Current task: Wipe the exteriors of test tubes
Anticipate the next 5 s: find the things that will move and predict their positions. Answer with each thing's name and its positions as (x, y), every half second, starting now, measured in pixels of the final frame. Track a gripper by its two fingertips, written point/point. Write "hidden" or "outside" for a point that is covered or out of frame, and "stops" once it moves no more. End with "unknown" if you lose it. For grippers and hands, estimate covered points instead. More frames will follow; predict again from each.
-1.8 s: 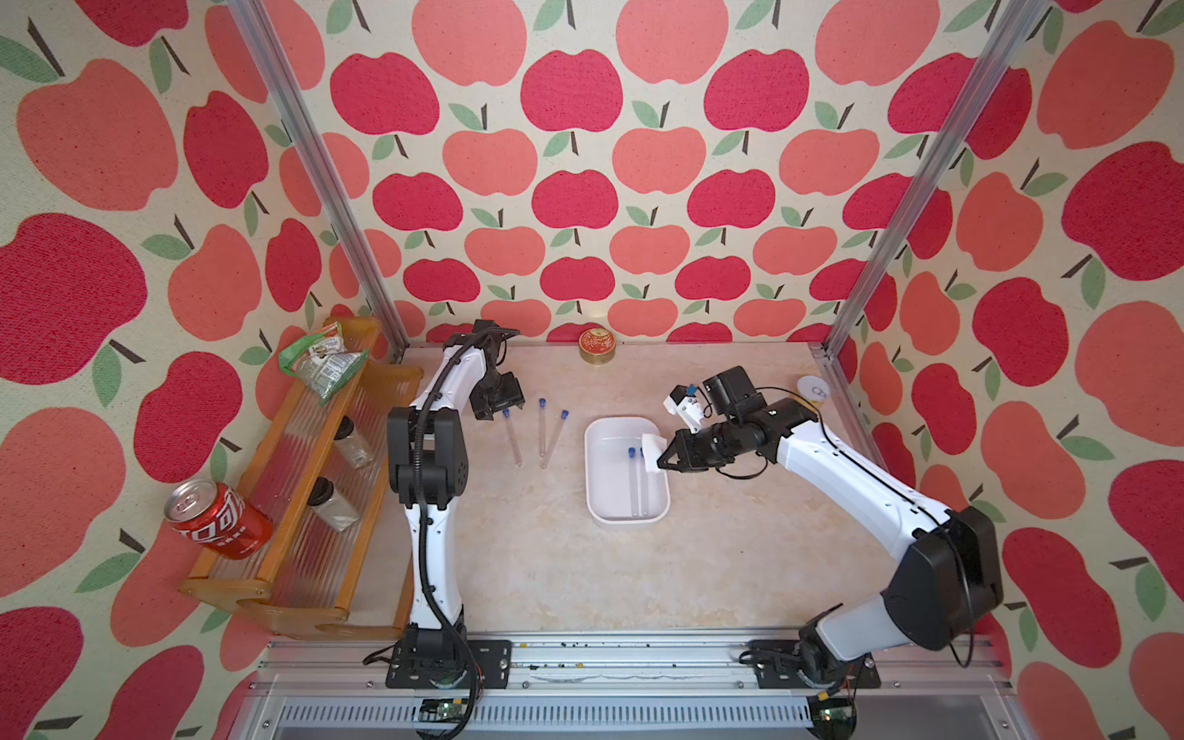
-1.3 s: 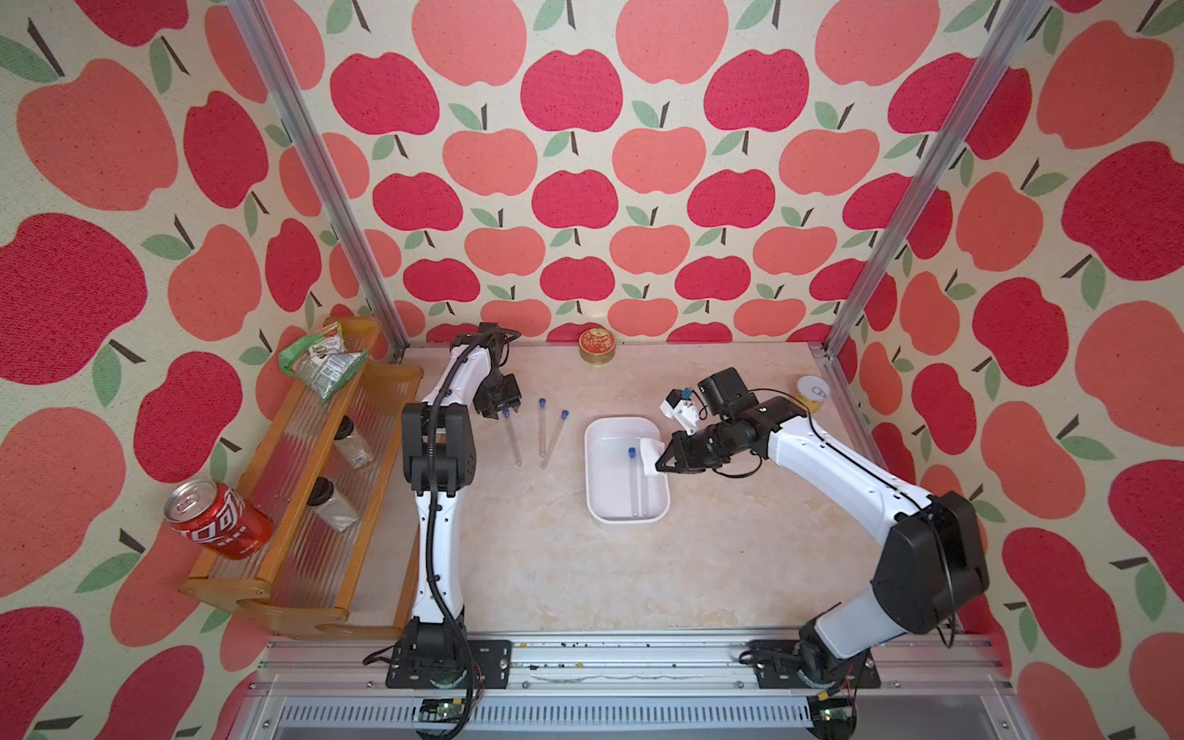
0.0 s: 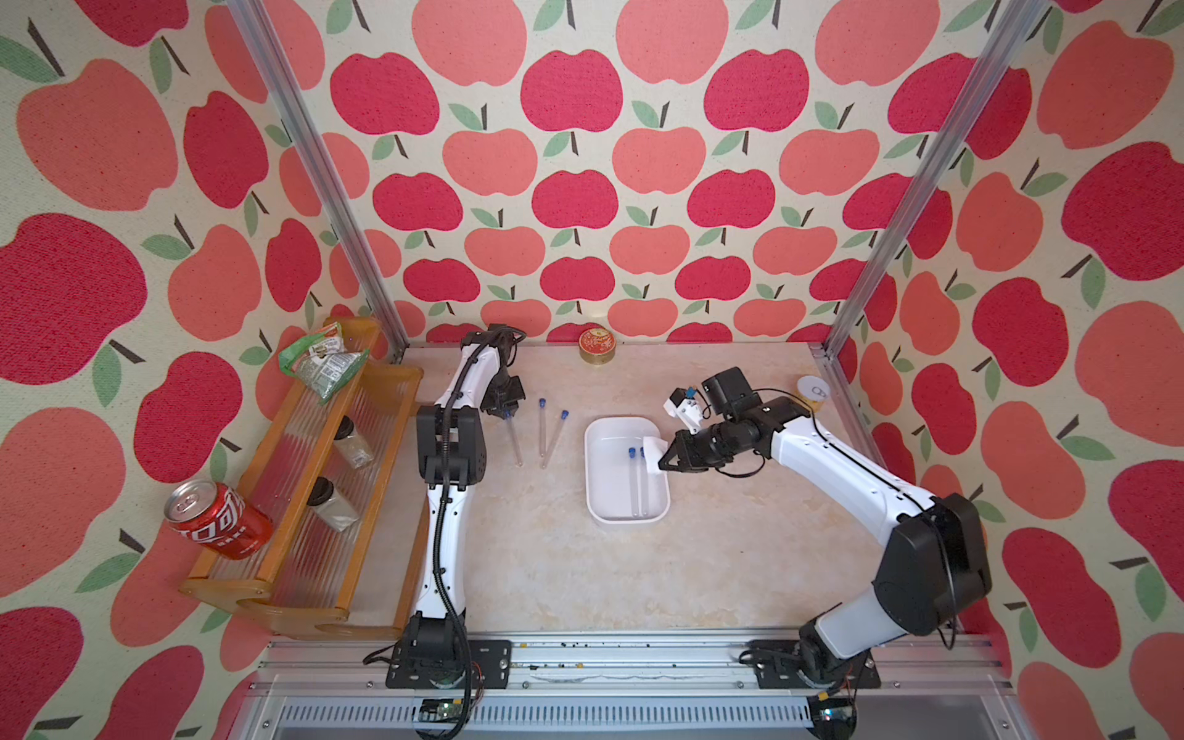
blue-capped test tube: (512, 437) (512, 437) (529, 438) (570, 455) (591, 464) (597, 467) (599, 468) (603, 468) stops
white wipe: (657, 455) (657, 455) (644, 457) (612, 455) (605, 464) (606, 457) (609, 446) (614, 475) (618, 485) stops
robot's left gripper: (505, 418)/(512, 415) (507, 417)/(511, 416) (523, 417)/(528, 416) (573, 422)/(578, 421) (592, 427)/(597, 427) (596, 427)/(601, 426) stops
robot's right gripper: (660, 463)/(661, 463) (661, 463)/(662, 463) (649, 467)/(650, 467) (617, 464)/(617, 464) (608, 475)/(609, 475) (610, 484)/(611, 484) (613, 453)/(614, 453) (617, 485)/(618, 485) (620, 495)/(621, 495) (618, 455)/(619, 455) (621, 474)/(621, 474)

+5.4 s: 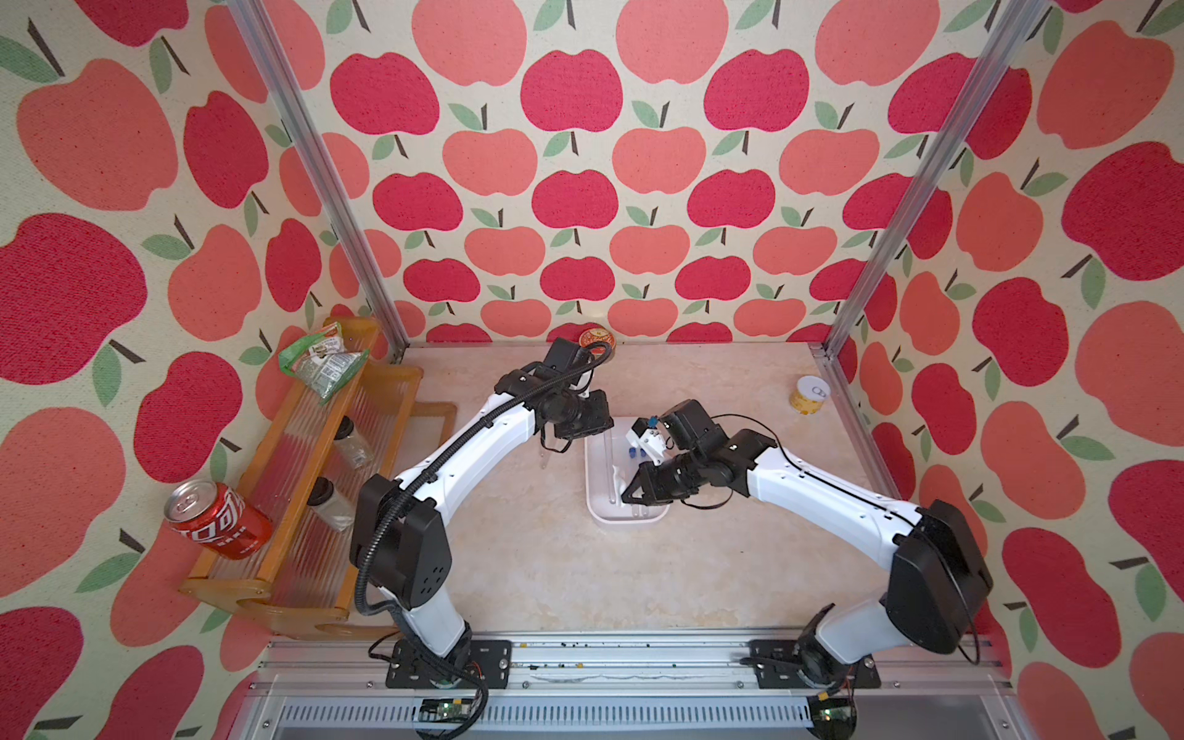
white wipe: (623, 483) (626, 459) (629, 453) (627, 452) (627, 472) (629, 480) (631, 475) (633, 477) (628, 462) (624, 452) (629, 483)
robot's right gripper: (623, 496)/(624, 496) (622, 458)/(623, 458) (633, 466)/(634, 465) (627, 456)/(627, 456) (628, 476)/(628, 476) (630, 503)/(630, 503) (629, 460)/(630, 461) (630, 478)/(630, 478) (633, 492)/(634, 492) (626, 449)/(627, 449) (633, 492)/(634, 492)

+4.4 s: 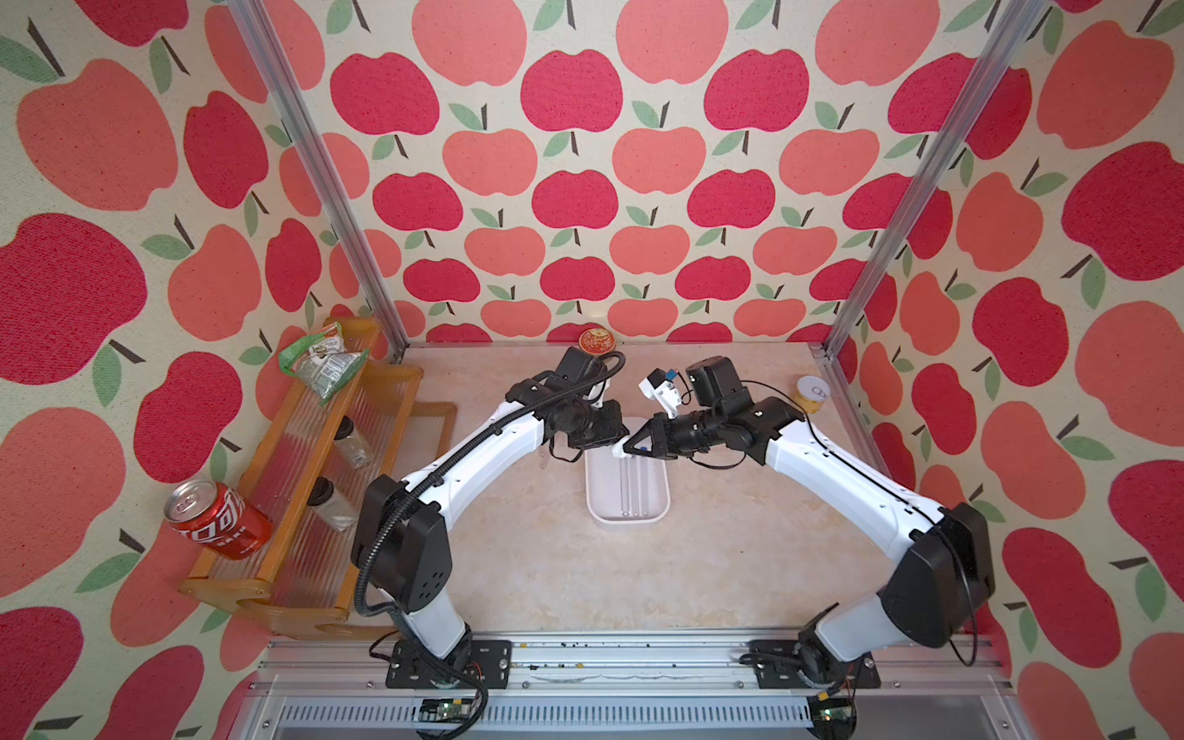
white wipe: (623, 446) (628, 477) (631, 466) (629, 460) (631, 482) (634, 467) (635, 465) (635, 485) (635, 449) stops
robot's right gripper: (625, 447)/(626, 447) (631, 484)/(632, 484) (635, 475)/(636, 475) (632, 461)/(633, 461) (636, 507)/(637, 507) (630, 470)/(631, 470) (630, 494)/(631, 494) (633, 496)/(634, 496) (643, 457)/(644, 457) (643, 466)/(643, 466) (634, 459)/(634, 459)

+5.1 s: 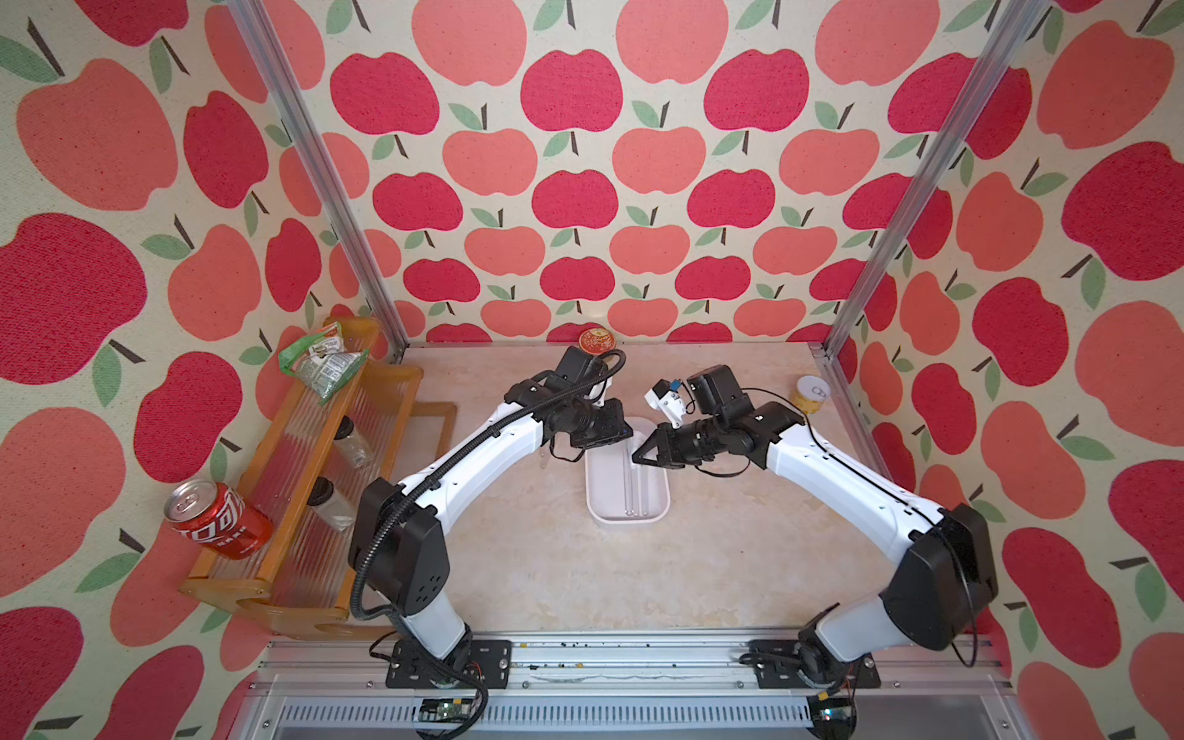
blue-capped test tube: (627, 474) (628, 474) (627, 470) (620, 466) (613, 463) stops
white wipe: (636, 446) (638, 454) (635, 478) (630, 500) (625, 500) (620, 492) (615, 469) (612, 440) (612, 450) (620, 520) (616, 505)
robot's left gripper: (624, 436)/(629, 434) (626, 437)/(631, 436) (621, 431)/(626, 429) (616, 426)/(621, 425) (596, 424)/(600, 422) stops
robot's right gripper: (634, 456)/(635, 457) (635, 460)/(636, 461) (633, 490)/(634, 490) (629, 511)/(630, 511) (624, 519)/(625, 519) (615, 508)/(616, 508) (607, 482)/(608, 482) (607, 444)/(607, 444) (609, 454)/(610, 454) (623, 526)/(624, 526) (617, 517)/(618, 517)

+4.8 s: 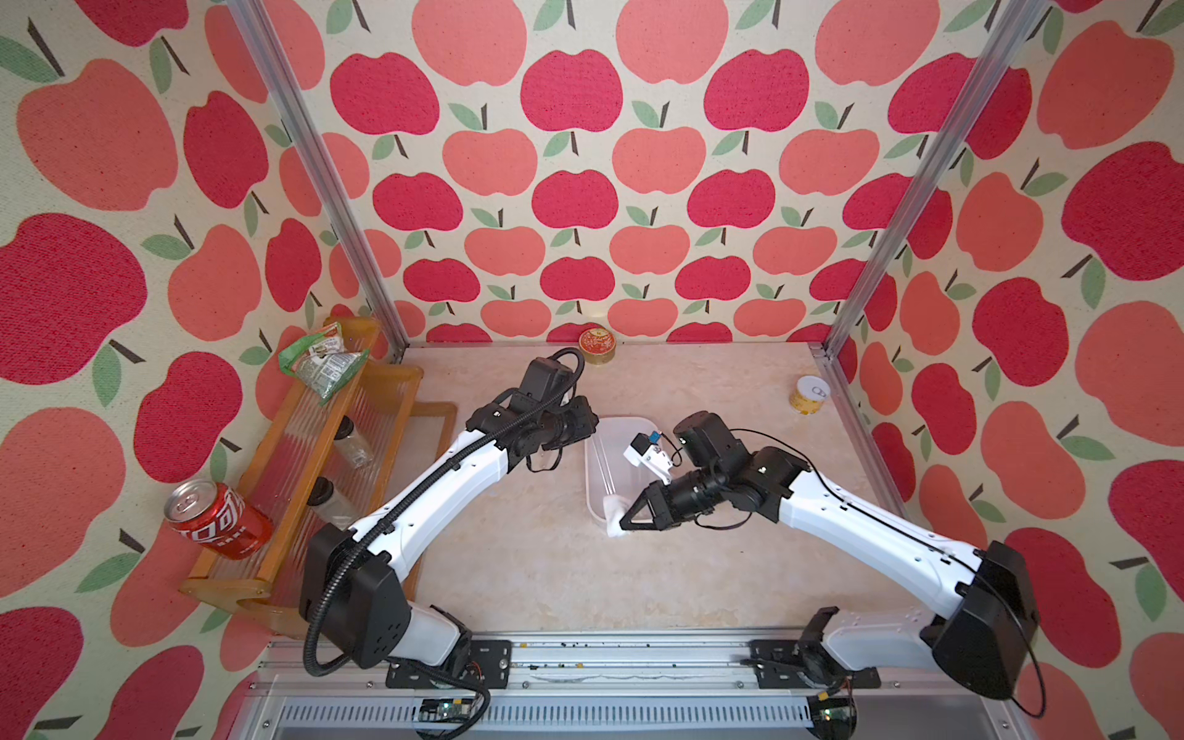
blue-capped test tube: (605, 461) (609, 462) (620, 472) (624, 466) (627, 466) (629, 466) (629, 465) (631, 460) (628, 466) (625, 474) (625, 479)
white wipe: (616, 516) (616, 483) (625, 448) (631, 478) (634, 477) (635, 438) (639, 487) (688, 502) (704, 505) (714, 506) (720, 507)
robot's left gripper: (590, 423)/(594, 421) (594, 424)/(599, 422) (608, 431)/(613, 429) (612, 427)/(616, 426) (614, 423)/(619, 421) (619, 426)/(623, 424) (616, 425)/(621, 423) (622, 421)/(626, 420) (624, 431)/(628, 430) (624, 439)/(628, 439) (621, 447)/(626, 447)
robot's right gripper: (621, 523)/(622, 523) (624, 494)/(624, 494) (627, 453)/(628, 453) (633, 479)/(634, 479) (644, 500)/(645, 500) (635, 450)/(636, 450) (642, 492)/(643, 492) (696, 514)/(697, 514) (725, 518)/(726, 518) stops

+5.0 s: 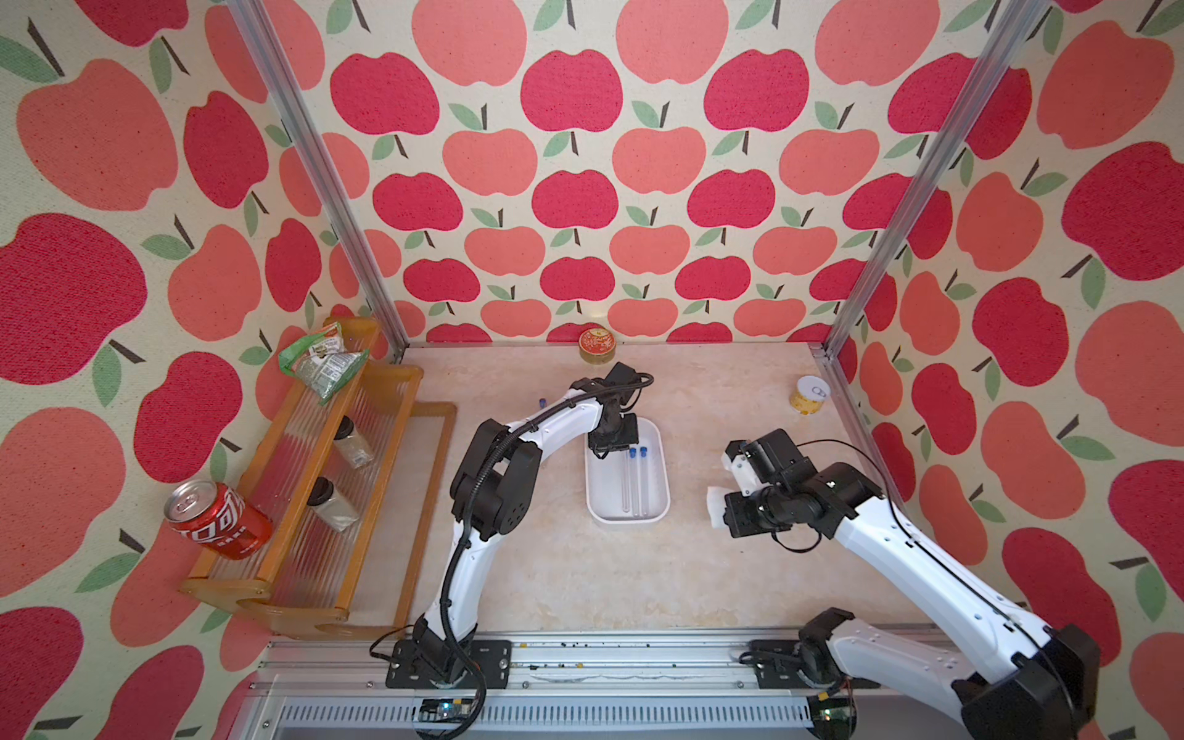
white wipe: (720, 507) (722, 505) (719, 503) (697, 492) (680, 477) (685, 477) (687, 483) (688, 485) (690, 485) (690, 485) (670, 466)
robot's left gripper: (621, 447)/(626, 446) (620, 452)/(629, 451) (625, 442)/(639, 440) (558, 417)/(597, 408) (515, 409)/(556, 402) (521, 405)/(547, 402) (532, 405)/(549, 404) (537, 405)/(547, 405) (540, 405)/(547, 405) (541, 405)/(545, 405) (532, 401)/(536, 401)
robot's right gripper: (725, 517)/(726, 517) (727, 516)/(728, 516) (728, 517)/(729, 517) (698, 498)/(699, 498) (685, 484)/(687, 484) (691, 485)/(693, 485) (693, 490)/(694, 490) (694, 491)/(695, 491) (695, 491)/(696, 491) (695, 491)/(696, 491) (674, 475)/(675, 475)

